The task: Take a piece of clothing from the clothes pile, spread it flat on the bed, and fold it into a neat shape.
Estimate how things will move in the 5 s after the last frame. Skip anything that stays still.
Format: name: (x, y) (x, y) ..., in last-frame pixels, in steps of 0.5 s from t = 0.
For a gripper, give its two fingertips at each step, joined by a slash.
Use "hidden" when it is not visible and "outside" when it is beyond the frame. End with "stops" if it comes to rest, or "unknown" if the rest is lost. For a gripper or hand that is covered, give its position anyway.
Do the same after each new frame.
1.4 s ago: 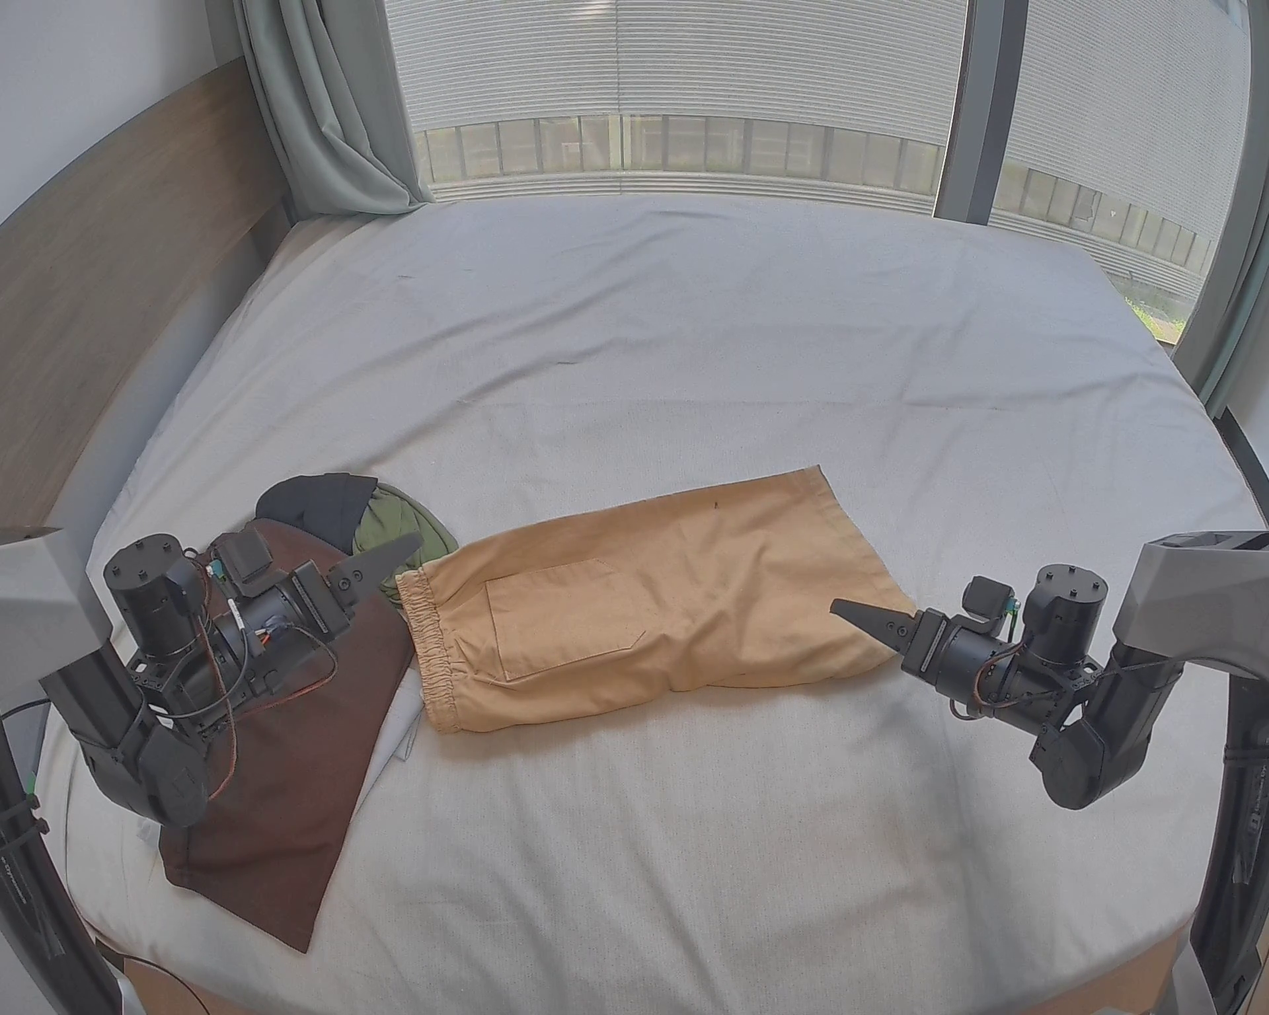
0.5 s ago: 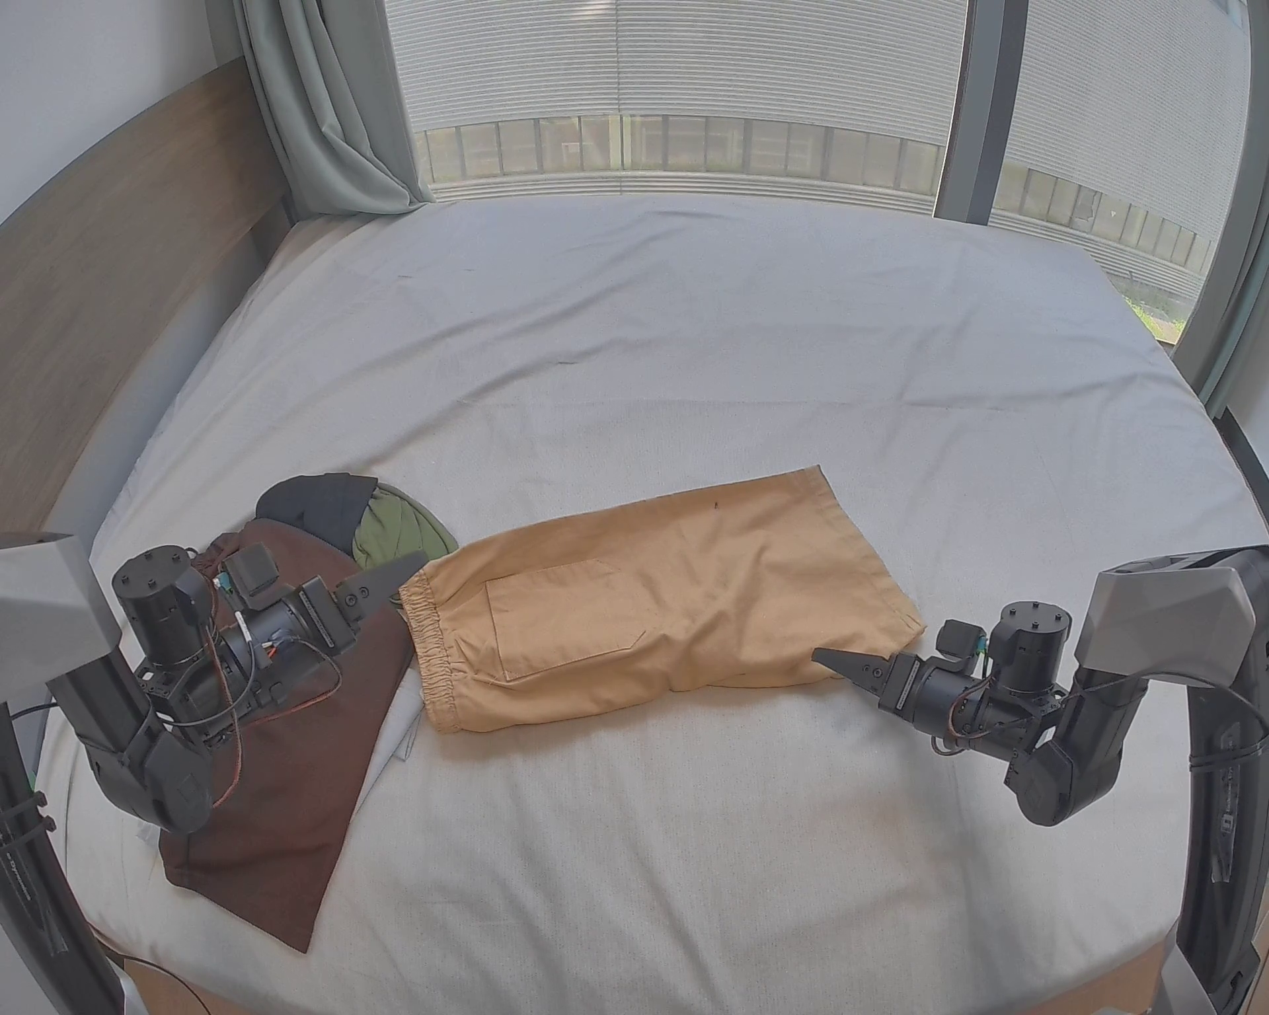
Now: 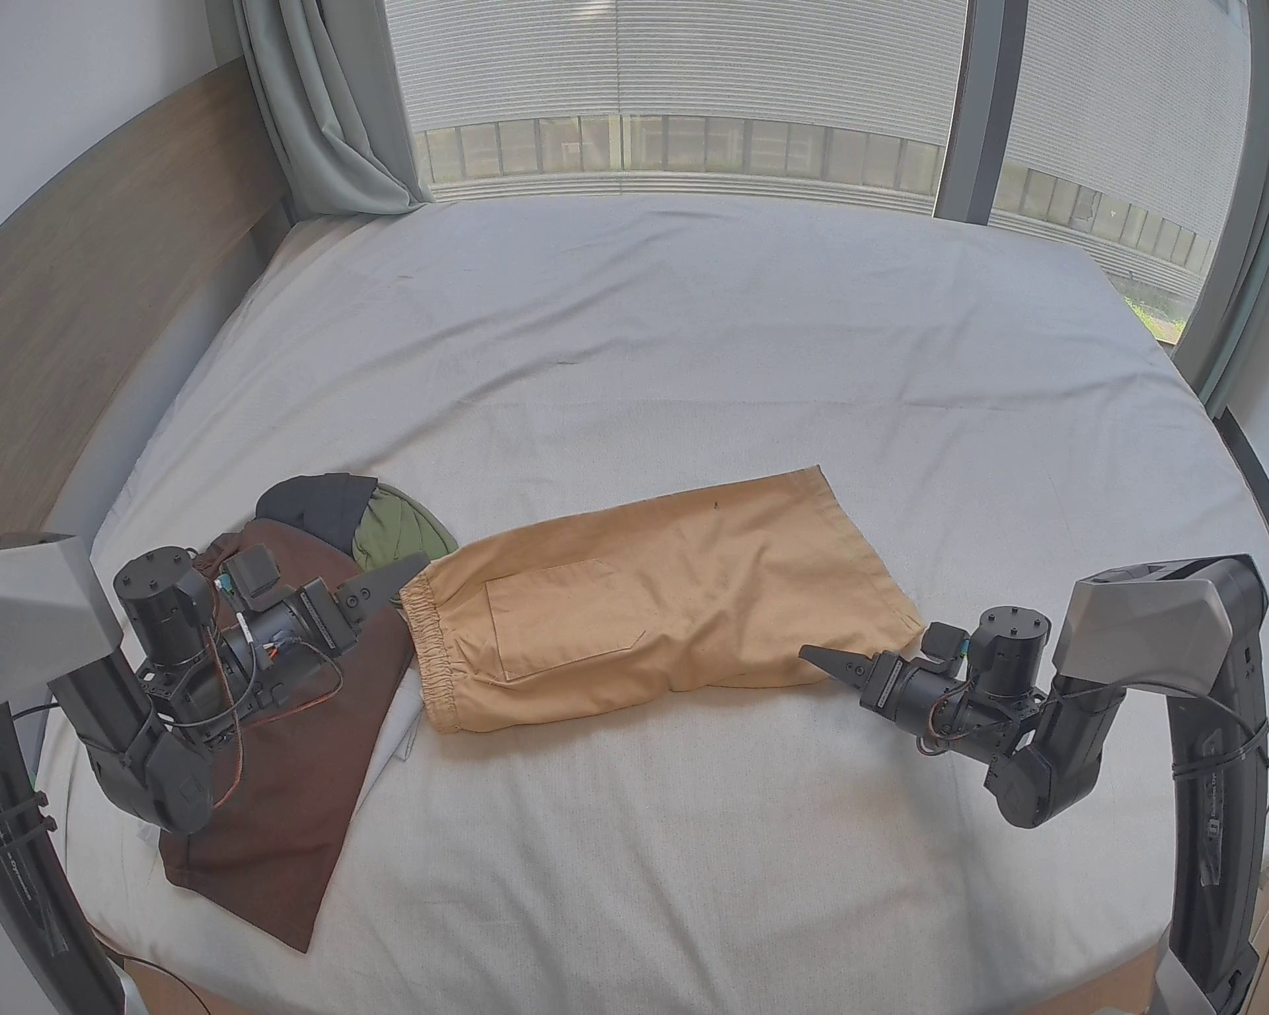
tan shorts: (658, 599) (659, 599) (660, 600) (662, 603) (669, 616) (678, 648) (691, 686) (709, 715) stops
robot's left gripper: (382, 587)/(425, 563) (382, 587)/(425, 562) (383, 588)/(426, 564) (384, 589)/(427, 564) (388, 591)/(430, 567) (389, 595)/(430, 572) (397, 607)/(437, 585) (401, 633)/(439, 634) (404, 624)/(440, 629) (412, 647)/(445, 674) (407, 637)/(448, 659)
robot's right gripper: (804, 647)/(847, 673) (787, 633)/(827, 664) (783, 629)/(821, 660) (803, 643)/(806, 645) (809, 669)/(811, 671) (813, 711)/(816, 713) (844, 769)/(847, 770) (866, 802)/(870, 803) (845, 831)/(904, 830) (836, 869)/(888, 854) (847, 809)/(897, 801)

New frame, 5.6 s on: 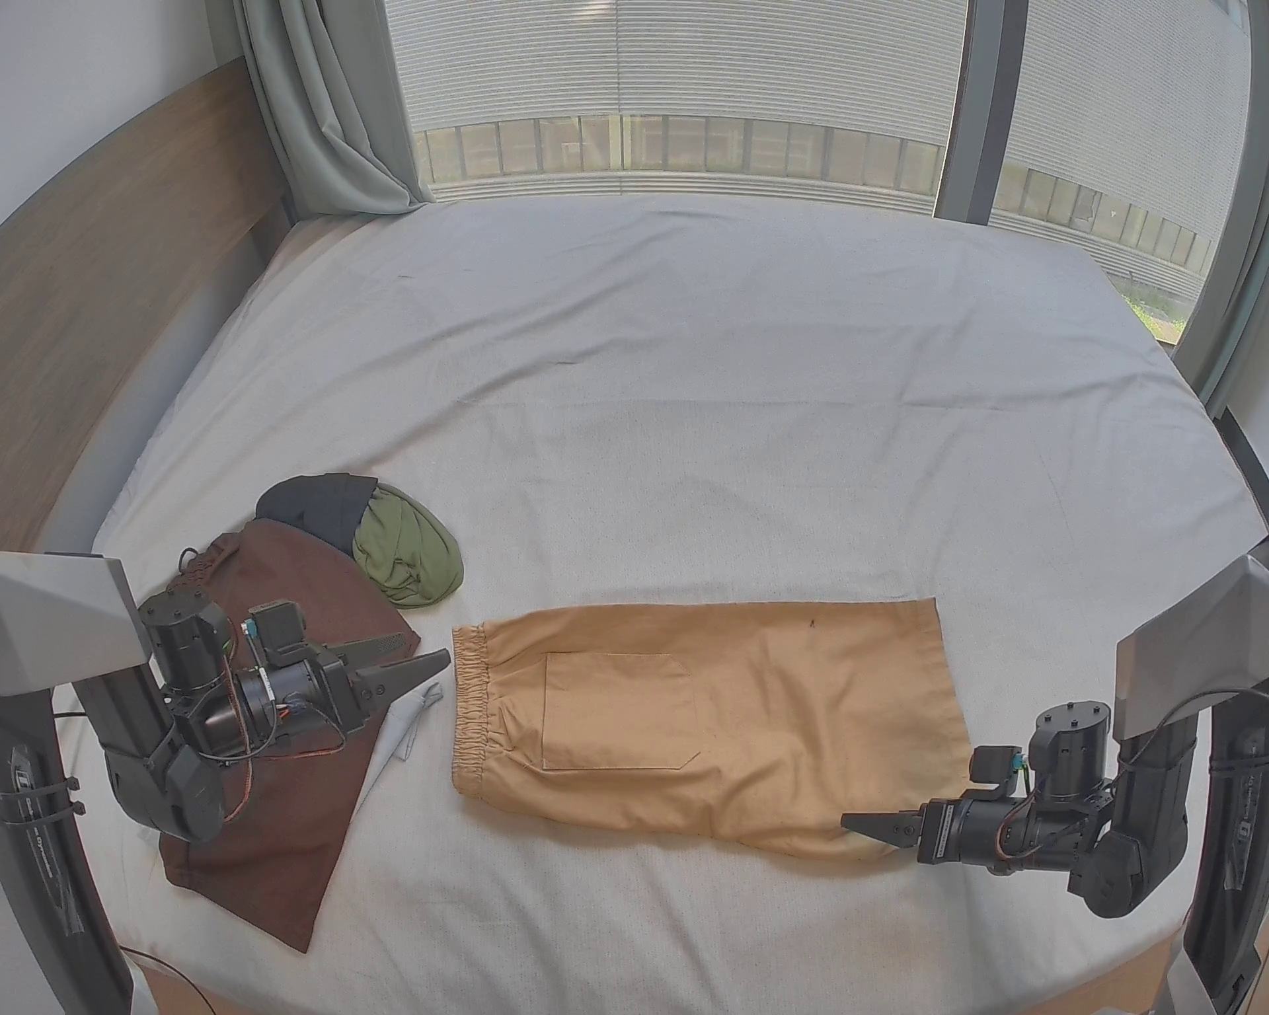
tan shorts: (714, 724) (714, 724) (714, 724) (714, 724) (714, 724) (714, 724) (714, 724) (714, 723) (713, 724) (707, 726) (684, 729)
robot's left gripper: (405, 640)/(447, 659) (408, 664)/(446, 672) (421, 696)/(460, 700) (442, 727)/(484, 730) (468, 754)/(514, 752) (496, 759)/(533, 732) (497, 742)/(539, 713) (510, 727)/(517, 721) (505, 726)/(511, 723) (495, 731)/(501, 728) (478, 725)/(484, 722)
robot's right gripper: (845, 816)/(900, 814) (857, 775)/(909, 771) (856, 774)/(908, 770) (855, 775)/(908, 771) (852, 781)/(905, 777) (851, 785)/(904, 781) (850, 787)/(903, 782) stops

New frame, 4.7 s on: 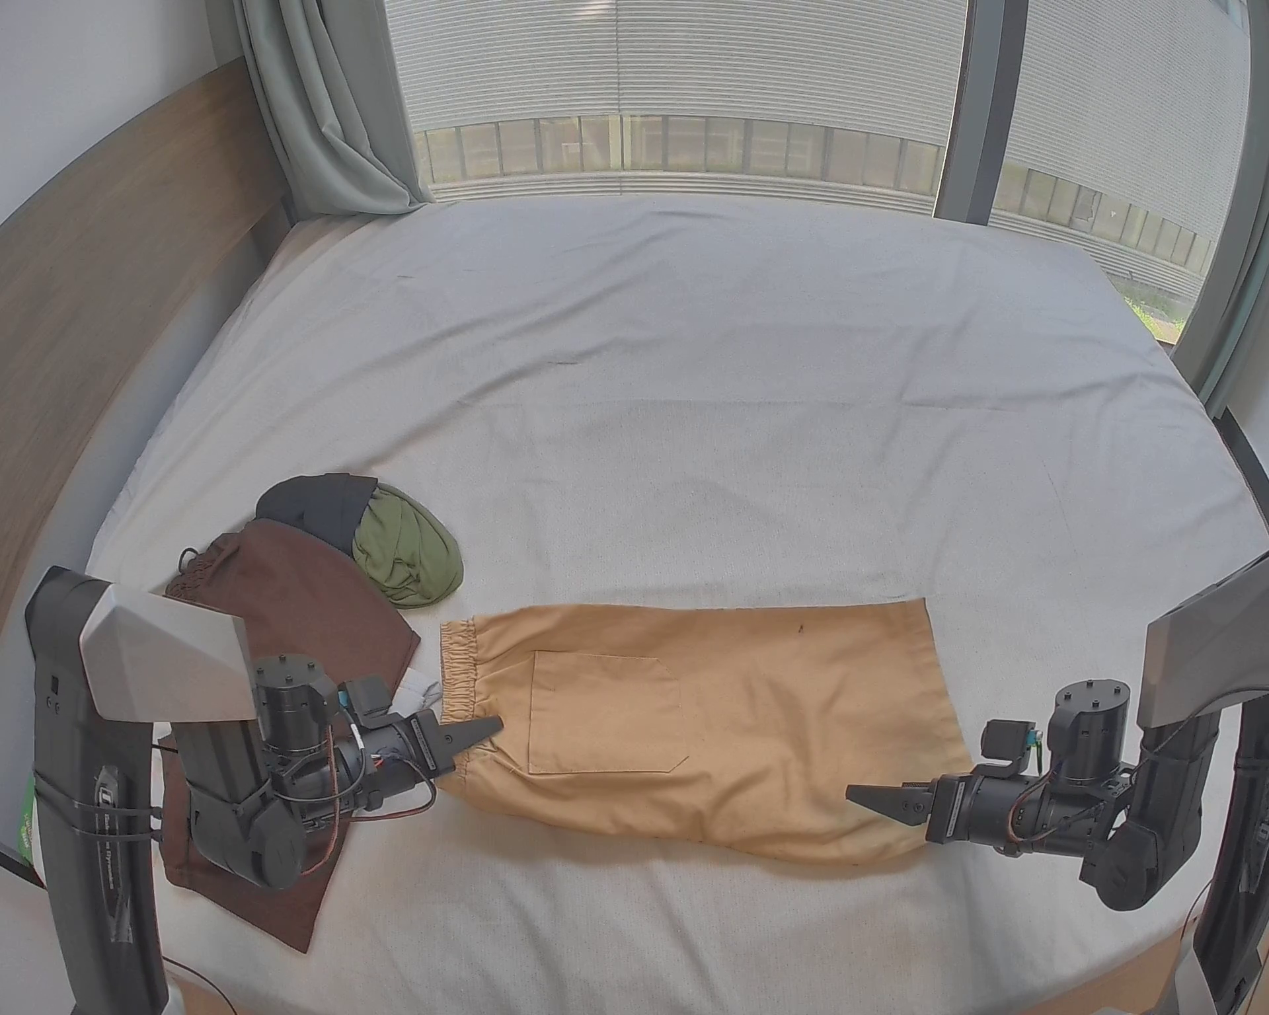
tan shorts: (704, 726) (670, 731) (636, 735) (614, 739) (620, 739) (644, 738) (658, 736) (668, 734) (689, 730) (716, 731) (728, 740)
robot's left gripper: (492, 727)/(498, 724) (453, 727)/(459, 724) (409, 723)/(415, 721) (378, 724)/(384, 723) (405, 716)/(411, 715) (459, 698)/(467, 698) (494, 690)/(502, 690) (520, 682)/(528, 682) (572, 673)/(580, 673) (637, 682)/(645, 681) (693, 717)/(701, 716)
robot's right gripper: (850, 788)/(904, 784) (842, 797)/(897, 790) (836, 802)/(890, 794) (831, 804)/(887, 794) (828, 797)/(883, 786) (830, 789)/(884, 777) (831, 787)/(884, 775) (832, 784)/(885, 772) (833, 779)/(887, 767) (838, 761)/(891, 751) (843, 737)/(894, 729)

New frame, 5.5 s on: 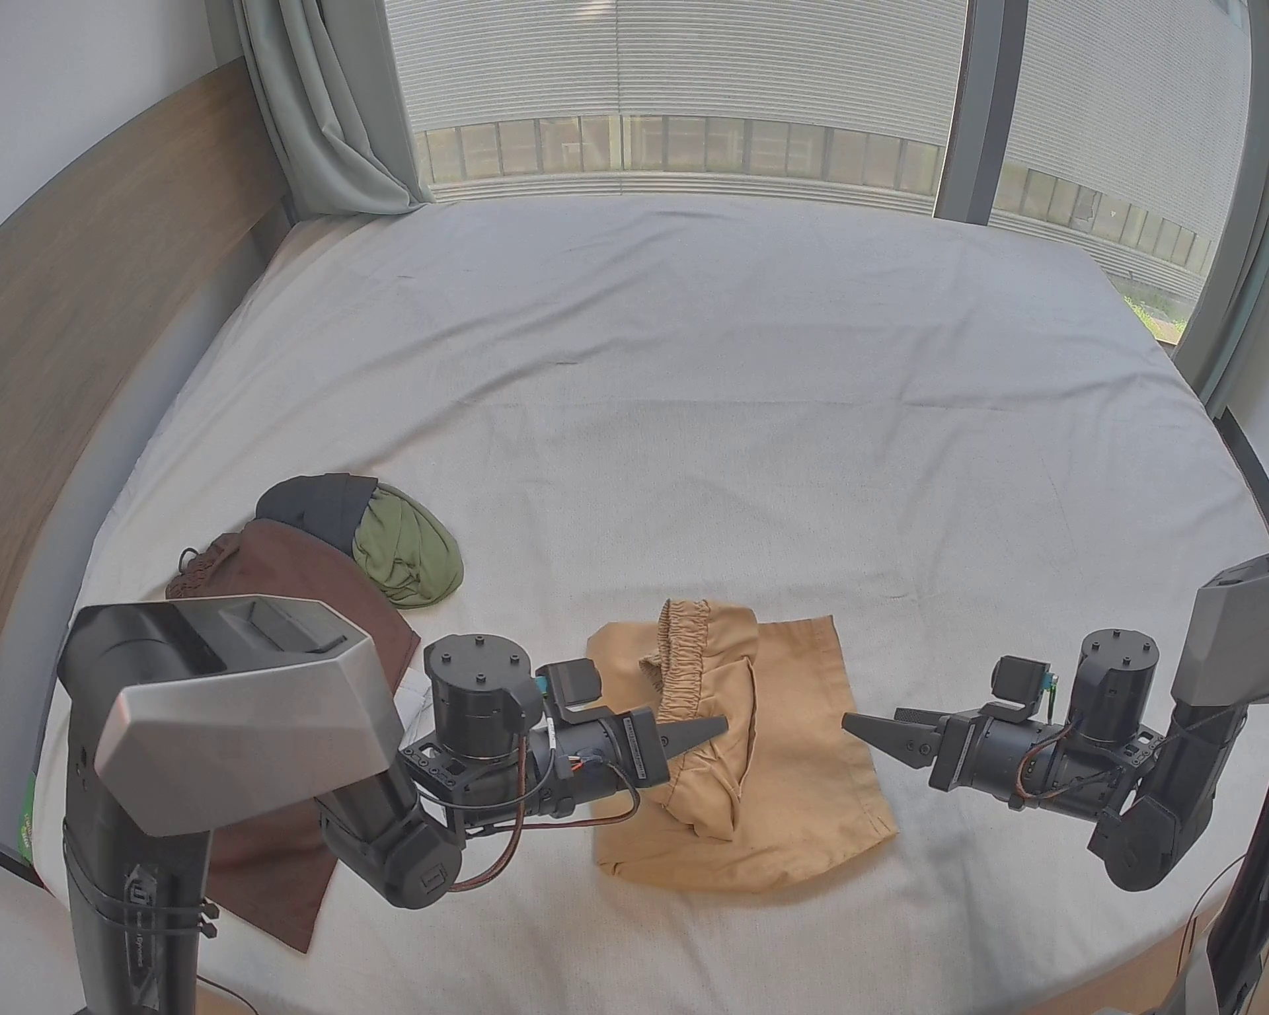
robot's left gripper: (715, 727)/(723, 726) (737, 729)/(746, 727) (708, 724)/(774, 710) (674, 703)/(741, 688) (587, 676)/(655, 667) (470, 631)/(538, 657) (430, 635)/(500, 703) (428, 641)/(499, 721) (431, 650)/(502, 729) stops
robot's right gripper: (847, 716)/(898, 709) (850, 712)/(901, 706) (850, 712)/(900, 706) (819, 744)/(870, 740) (786, 800)/(843, 794) (780, 829)/(841, 825) (806, 727)/(863, 730) (805, 681)/(863, 687) (796, 683)/(851, 690) (838, 678)/(842, 678) (854, 674)/(860, 675)

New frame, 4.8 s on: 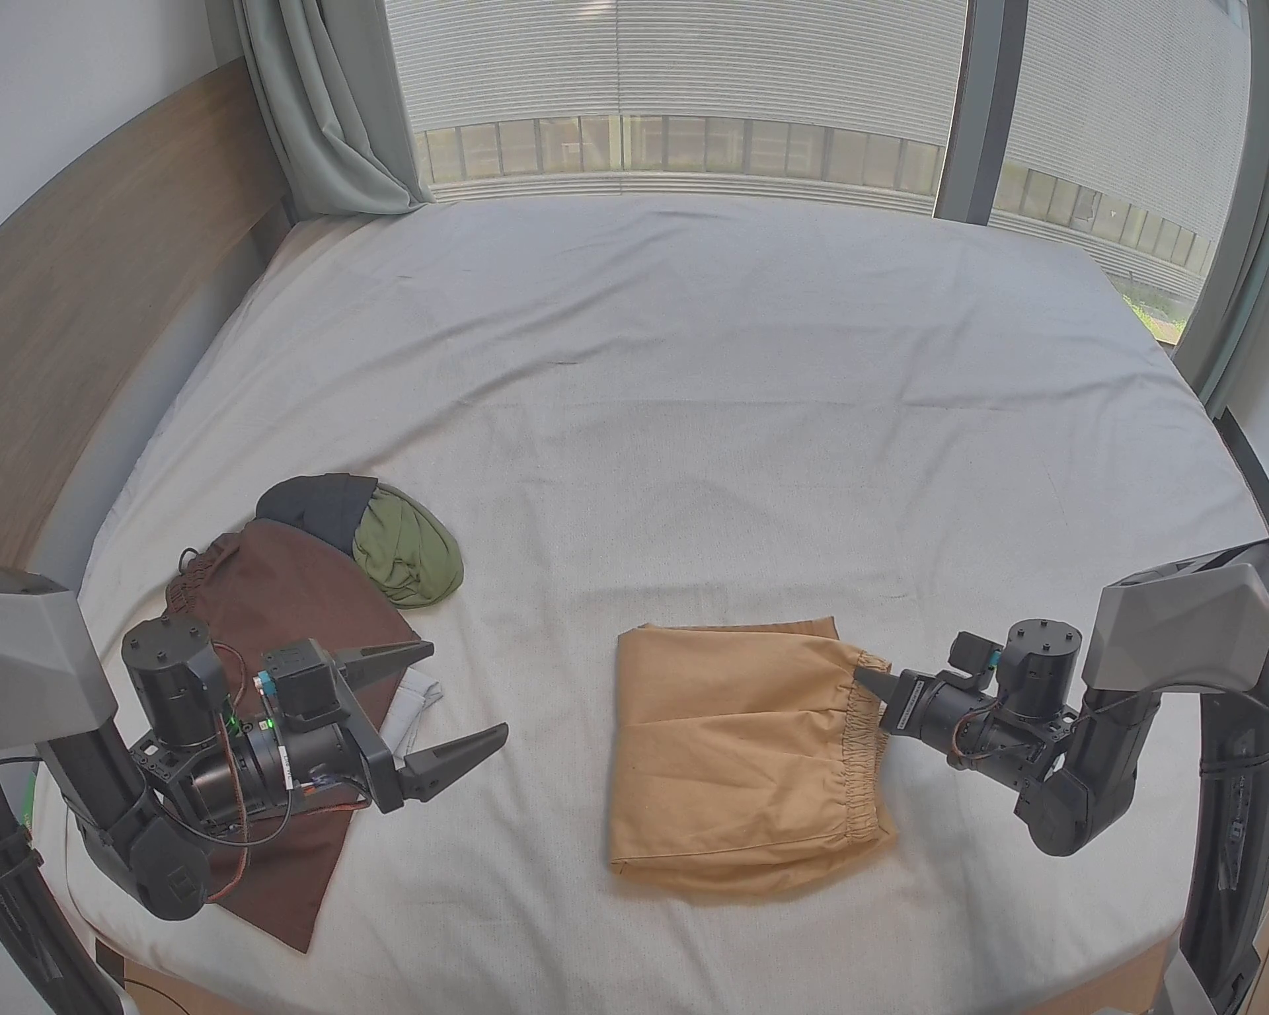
tan shorts: (748, 759) (746, 759) (746, 759) (746, 759) (746, 759) (746, 759) (745, 757) (744, 755) (740, 745) (734, 728) (728, 692)
robot's left gripper: (432, 652)/(503, 732) (432, 650)/(502, 730) (432, 650)/(502, 731) (432, 650)/(502, 731) (431, 648)/(501, 729) (431, 649)/(501, 730) (429, 647)/(500, 728) (424, 659)/(494, 745) (406, 659)/(476, 755) stops
robot's right gripper: (859, 668)/(862, 668) (833, 675)/(890, 683) (846, 761)/(906, 748) (839, 816)/(898, 802) (807, 824)/(864, 825) (788, 813)/(841, 816) (810, 815)/(820, 816) (807, 811)/(817, 811) (807, 772)/(816, 772) (803, 727)/(810, 726) (796, 673)/(803, 672)

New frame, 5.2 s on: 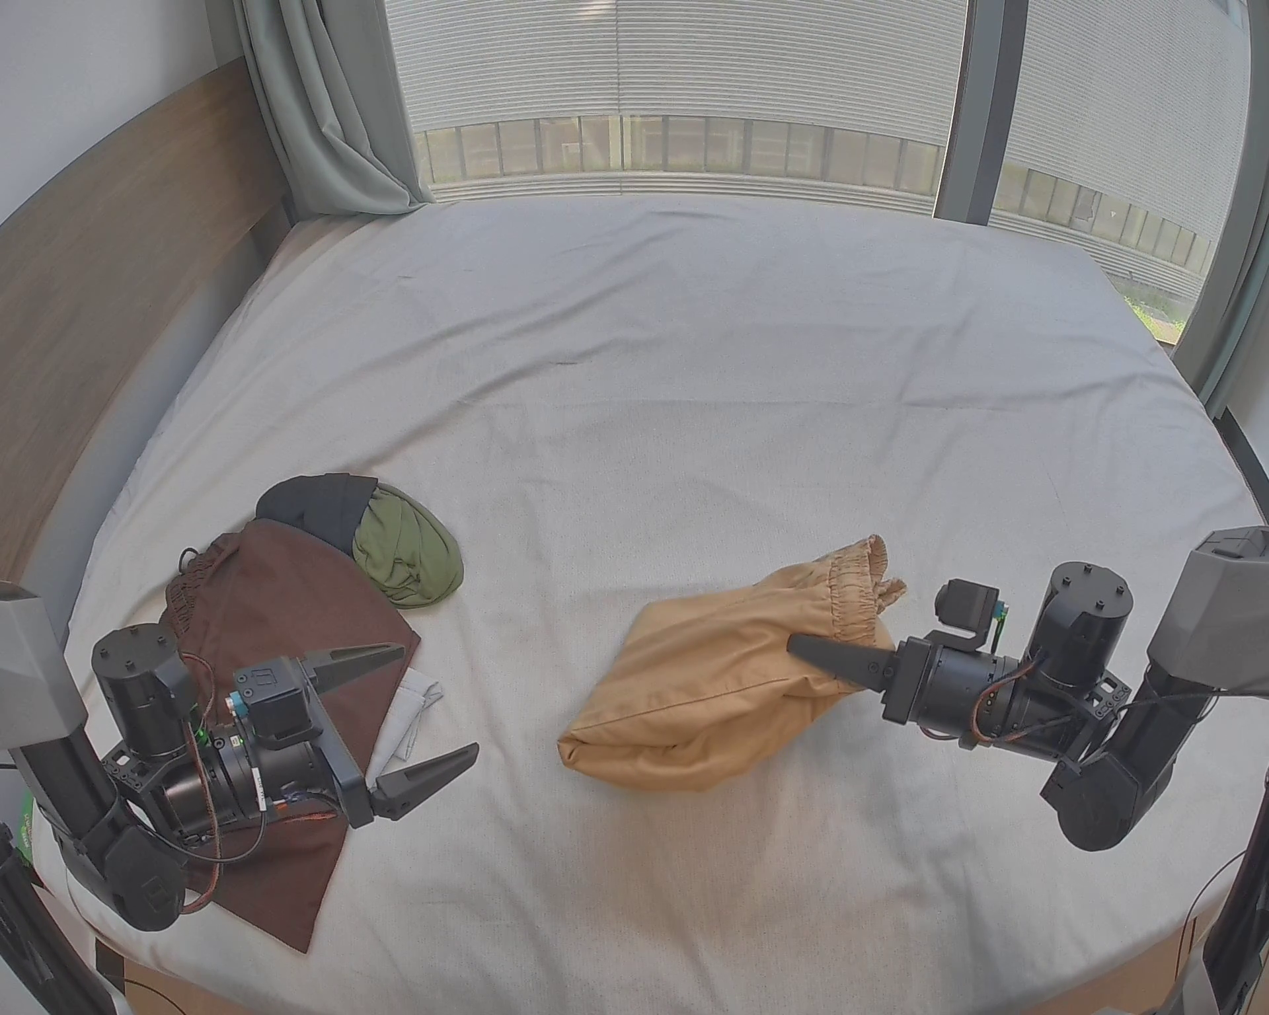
tan shorts: (726, 672) (716, 615) (710, 533) (702, 470) (696, 494) (698, 451) (689, 501) (693, 529) (696, 551) stops
robot's left gripper: (404, 655)/(474, 751) (404, 656)/(474, 752) (405, 659)/(474, 754) (405, 660)/(475, 755) (406, 661)/(475, 756) (408, 660)/(477, 755) (406, 657)/(476, 750) (405, 654)/(475, 748) (407, 654)/(477, 749) (406, 643)/(476, 738) (404, 628)/(476, 724)
robot's right gripper: (792, 638)/(798, 638) (785, 566)/(789, 568) (771, 487)/(774, 490) (750, 426)/(755, 431) (740, 449)/(744, 454) (749, 381)/(753, 385) (738, 498)/(743, 501) (742, 590)/(748, 593) (732, 585)/(764, 599) (784, 550)/(816, 572) (791, 499)/(823, 523)

